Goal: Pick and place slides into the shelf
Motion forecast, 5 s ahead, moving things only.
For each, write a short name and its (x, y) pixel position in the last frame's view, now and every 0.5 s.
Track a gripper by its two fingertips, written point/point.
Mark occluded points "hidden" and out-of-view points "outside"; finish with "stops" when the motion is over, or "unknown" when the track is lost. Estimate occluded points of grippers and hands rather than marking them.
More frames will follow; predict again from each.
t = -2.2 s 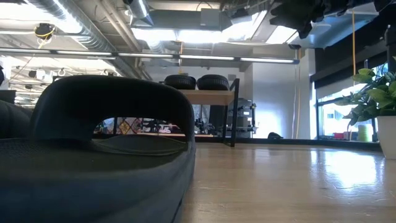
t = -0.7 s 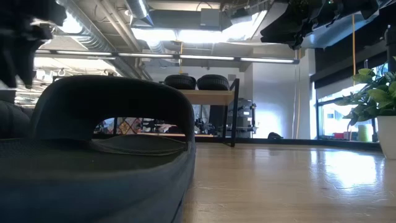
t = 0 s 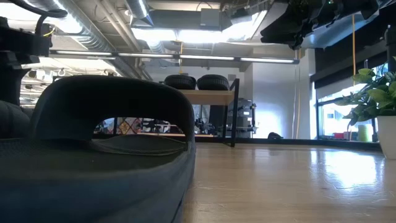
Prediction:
black slide sandal: (15, 127) (15, 127) (15, 127) (17, 125) (20, 118) (30, 85) (74, 77) (102, 105) (101, 119) (98, 124) (95, 127)
robot's left gripper: (16, 113)/(0, 120) (17, 113)/(1, 120) (18, 113)/(6, 119) (22, 115)/(19, 116) (21, 110)/(21, 111) (57, 85)/(56, 85) (94, 83)/(94, 83) (111, 97)/(111, 97) (106, 117)/(106, 118) (104, 120)/(104, 121) (101, 118)/(99, 125)

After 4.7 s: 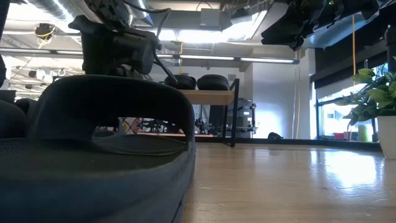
black slide sandal: (97, 126) (94, 128) (94, 128) (94, 128) (94, 128) (94, 128) (95, 128) (98, 128) (104, 128) (108, 128) (110, 128)
robot's left gripper: (104, 120)/(104, 121) (93, 113)/(91, 122) (114, 92)/(114, 95) (130, 35)/(128, 22) (83, 105)/(80, 95) (77, 124)/(77, 119) (74, 133)/(76, 130) (82, 132)/(86, 132) (92, 131)/(98, 131) (94, 130)/(102, 131) (95, 129)/(104, 130)

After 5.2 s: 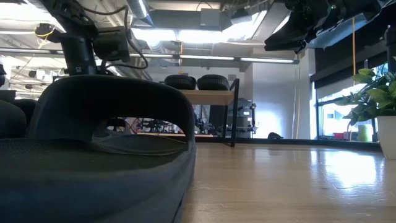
black slide sandal: (34, 121) (34, 121) (34, 121) (34, 121) (34, 121) (34, 121) (34, 121) (34, 121) (37, 121) (44, 122) (47, 122)
robot's left gripper: (95, 129)/(104, 130) (94, 131)/(103, 131) (103, 124)/(110, 122) (132, 64)/(128, 54) (113, 5)/outside (66, 8)/(41, 2) (50, 59)/(24, 66) (35, 80)/(5, 91) (38, 113)/(12, 129) (58, 111)/(38, 126) (63, 112)/(45, 127)

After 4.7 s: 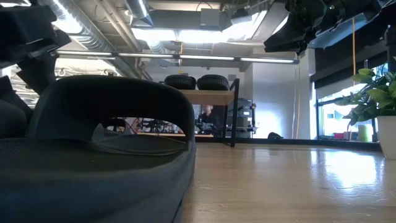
black slide sandal: (47, 122) (47, 122) (47, 117) (50, 110) (63, 107) (97, 111) (121, 117) (127, 122) (128, 125) stops
robot's left gripper: (63, 111)/(45, 126) (63, 112)/(45, 127) (73, 105)/(57, 120) (87, 105)/(75, 119) (100, 112)/(97, 117) (128, 111)/(128, 111) (145, 111)/(145, 111) (147, 121)/(147, 121) (144, 129)/(144, 129) (143, 126)/(143, 127) (140, 127)/(140, 127)
robot's right gripper: (265, 45)/(265, 50) (265, 45)/(265, 50) (270, 66)/(270, 70) (267, 63)/(267, 68) (262, 53)/(263, 59) (258, 38)/(258, 45) (258, 39)/(258, 44) (258, 41)/(258, 45) (256, 46)/(258, 49) stops

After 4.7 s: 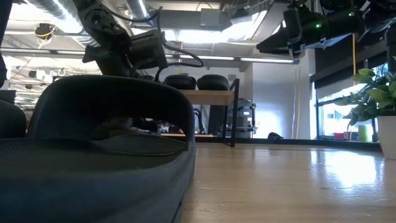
robot's left gripper: (143, 126)/(143, 126) (137, 126)/(137, 127) (137, 126)/(137, 126) (138, 123)/(136, 126) (138, 123)/(136, 126) (139, 124)/(135, 129) (143, 111)/(138, 120) (140, 94)/(138, 97) (125, 81)/(119, 72) (120, 122)/(116, 119) (120, 138)/(120, 138)

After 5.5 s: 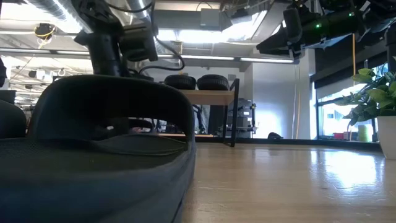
black slide sandal: (3, 129) (3, 129) (3, 129) (3, 129) (3, 129) (3, 129) (3, 129) (7, 126) (10, 124) (12, 122) (14, 121)
robot's left gripper: (124, 136)/(126, 138) (127, 134)/(131, 136) (127, 135)/(130, 136) (132, 71)/(129, 62) (77, 30)/(54, 14) (26, 7)/outside outside outside (1, 92)/outside outside (23, 97)/outside
robot's right gripper: (257, 48)/(259, 51) (257, 48)/(259, 51) (257, 48)/(259, 51) (257, 48)/(258, 51) (257, 49)/(259, 52) (257, 51)/(259, 54) (258, 56)/(260, 58) (259, 56)/(260, 58) (259, 56)/(260, 59) (260, 60)/(262, 63) (261, 62)/(262, 64)

